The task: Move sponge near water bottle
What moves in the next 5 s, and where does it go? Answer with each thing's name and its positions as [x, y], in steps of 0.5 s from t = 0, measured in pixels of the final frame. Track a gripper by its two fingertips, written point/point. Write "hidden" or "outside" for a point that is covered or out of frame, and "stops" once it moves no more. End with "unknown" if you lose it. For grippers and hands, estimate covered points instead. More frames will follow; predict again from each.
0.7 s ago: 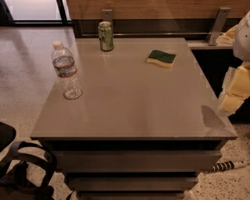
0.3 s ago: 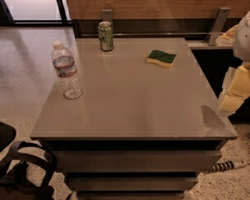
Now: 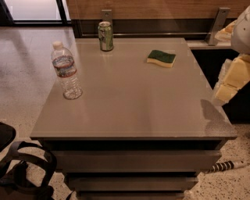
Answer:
white gripper with yellow fingers: [216, 103]/[215, 37] [197, 81]/[213, 32] [185, 69]/[211, 30] [180, 64]/[210, 30] [175, 63]/[205, 30] [166, 62]/[197, 32] [156, 59]/[186, 35] [150, 57]/[180, 38] [151, 59]/[181, 41] [155, 62]/[183, 44] [152, 66]/[180, 48]

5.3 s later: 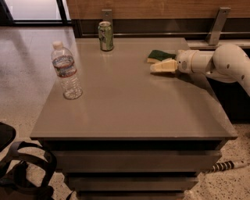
green and yellow sponge: [162, 59] [159, 59] [155, 59] [154, 59] [154, 56] [152, 54] [145, 56] [135, 62] [117, 76] [104, 87] [100, 89]
white gripper with yellow fingers: [151, 69]/[179, 51] [151, 65]/[170, 53] [152, 63]/[166, 54] [151, 63]/[165, 54] [151, 60]/[165, 50] [150, 59]/[164, 46] [143, 62]/[158, 47] [133, 69]/[149, 52] [115, 82]/[130, 65] [102, 94]/[117, 76] [97, 96]/[112, 78]

